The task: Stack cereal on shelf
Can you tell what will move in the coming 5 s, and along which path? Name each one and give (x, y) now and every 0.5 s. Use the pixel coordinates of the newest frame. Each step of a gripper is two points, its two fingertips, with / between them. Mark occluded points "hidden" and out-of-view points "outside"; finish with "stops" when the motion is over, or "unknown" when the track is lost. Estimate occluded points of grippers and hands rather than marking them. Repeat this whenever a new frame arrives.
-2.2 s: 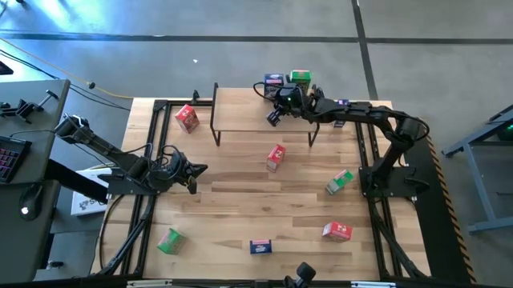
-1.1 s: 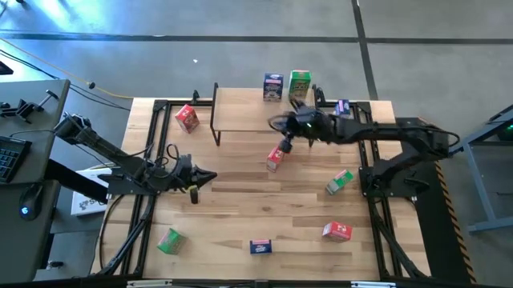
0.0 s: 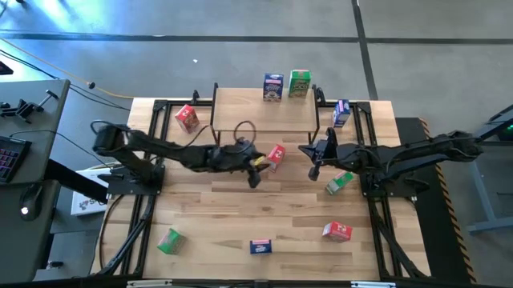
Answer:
red cereal box: (276, 158) (276, 158) (276, 157) (277, 157) (277, 155) (277, 156) (277, 156) (280, 169) (281, 179) (279, 181) (278, 184)
robot's left gripper: (267, 156)/(270, 164) (275, 150)/(281, 161) (274, 147)/(281, 158) (272, 144)/(279, 155) (273, 145)/(281, 156) (276, 148)/(283, 158) (274, 146)/(281, 156) (281, 156)/(286, 167) (274, 162)/(278, 174) (267, 181)/(268, 193) (263, 192)/(264, 205)
robot's right gripper: (298, 147)/(298, 147) (299, 147)/(299, 147) (299, 147)/(299, 147) (299, 147)/(299, 147) (299, 148)/(299, 148) (298, 148)/(298, 148) (298, 149)/(298, 149) (298, 149)/(298, 149) (298, 151)/(298, 151) (294, 166)/(294, 166) (290, 180)/(290, 180)

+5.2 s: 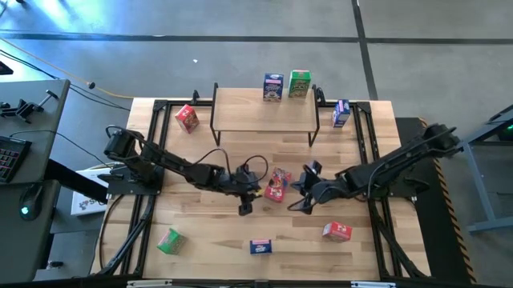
red cereal box: (277, 185) (277, 185) (277, 185) (278, 184) (276, 185) (275, 185) (274, 185) (273, 185) (273, 185) (273, 185) (264, 161)
robot's left gripper: (261, 189)/(262, 196) (258, 188)/(258, 188) (262, 192)/(262, 192) (265, 193)/(265, 193) (267, 185)/(267, 185) (266, 178)/(266, 178) (265, 181)/(265, 181) (259, 176)/(259, 179) (269, 174)/(268, 188) (273, 174)/(272, 189) (273, 178)/(272, 188)
robot's right gripper: (290, 186)/(290, 186) (287, 196)/(287, 196) (284, 197)/(284, 197) (281, 197)/(281, 197) (280, 195)/(280, 195) (279, 192)/(279, 192) (280, 194)/(281, 193) (284, 196)/(287, 188) stops

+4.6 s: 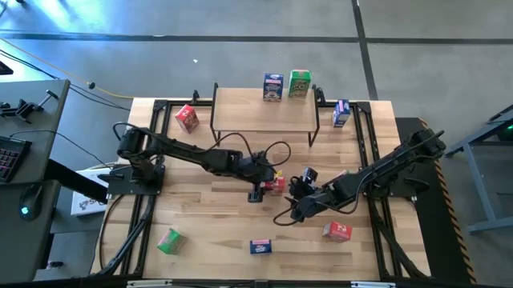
red cereal box: (273, 185) (262, 155) (251, 124) (244, 103) (245, 93) (246, 87) (245, 87) stops
robot's left gripper: (273, 173)/(272, 189) (273, 177)/(271, 187) (249, 131)/(249, 140) (238, 87)/(239, 96) (241, 82)/(242, 90) (243, 79)/(244, 89) (242, 78)/(244, 89) (242, 69)/(243, 81) (226, 54)/(229, 62) (233, 56)/(233, 56) (243, 64)/(243, 65)
robot's right gripper: (284, 198)/(288, 186) (284, 198)/(288, 186) (283, 199)/(286, 188) (281, 201)/(284, 190) (281, 202)/(284, 191) (280, 203)/(283, 191) (280, 202)/(283, 191) (280, 201)/(282, 190) (280, 202)/(282, 190) stops

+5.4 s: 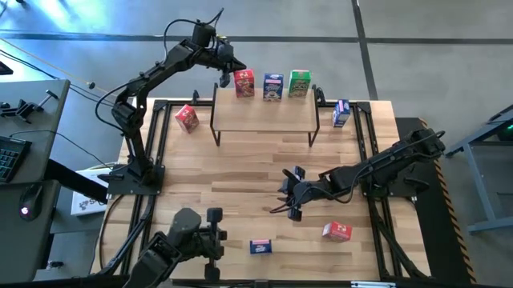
robot's left gripper: (245, 68)/(245, 68) (246, 72)/(246, 73) (241, 60)/(241, 60) (219, 69)/(220, 70) (232, 75)/(232, 76) (241, 72)/(241, 72) (246, 78)/(246, 78) (249, 83)/(249, 83) (233, 78)/(233, 78) (241, 104)/(241, 105) (252, 103)/(252, 103)
robot's right gripper: (277, 199)/(278, 192) (277, 199)/(278, 193) (276, 199)/(277, 193) (276, 199)/(277, 192) (276, 197)/(277, 191) (275, 188)/(276, 182) (274, 188)/(275, 182) (274, 186)/(275, 179) (274, 166)/(275, 159) (271, 159)/(271, 158) (269, 158)/(269, 158)

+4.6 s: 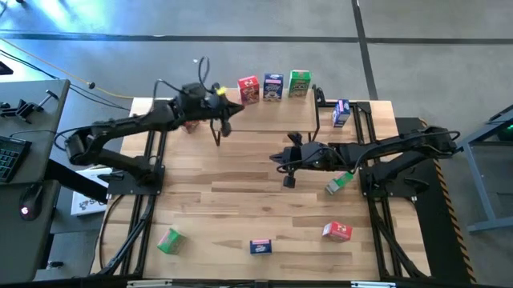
robot's left gripper: (244, 106)/(244, 107) (252, 101)/(252, 102) (247, 95)/(247, 96) (250, 97)/(250, 98) (252, 96)/(252, 96) (255, 101)/(256, 102) (252, 119)/(252, 119) (248, 121)/(248, 122) (247, 122)/(248, 122) (247, 123)/(247, 124) (252, 140)/(252, 140)
robot's right gripper: (270, 158)/(270, 158) (269, 158)/(269, 158) (269, 158)/(269, 158) (269, 158)/(269, 158) (269, 158)/(269, 158) (270, 152)/(270, 152) (276, 113)/(276, 113) (276, 103)/(276, 103) (276, 99)/(276, 99) (274, 104)/(274, 104) (292, 157)/(292, 157)

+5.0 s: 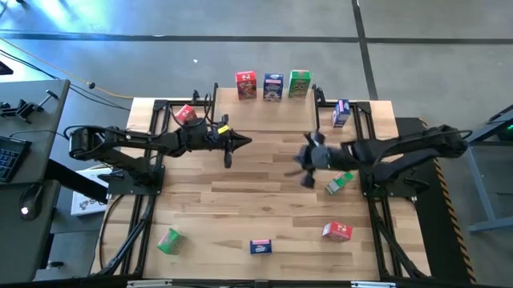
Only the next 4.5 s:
green cereal box: (339, 182) hidden hidden hidden hidden hidden (296, 137) (294, 113) (295, 105) hidden
robot's left gripper: (252, 140)/(252, 140) (253, 151)/(254, 151) (253, 154)/(253, 154) (252, 155)/(252, 155) (252, 155)/(252, 156) (246, 157)/(246, 158) stops
robot's right gripper: (292, 157)/(292, 157) (335, 187)/(337, 176) (336, 191)/(334, 174) (342, 187)/(338, 171) (346, 186)/(341, 171) (338, 183)/(337, 175) (309, 140)/(308, 131) (302, 114)/(301, 106) (306, 108)/(306, 99) (306, 103)/(306, 93)

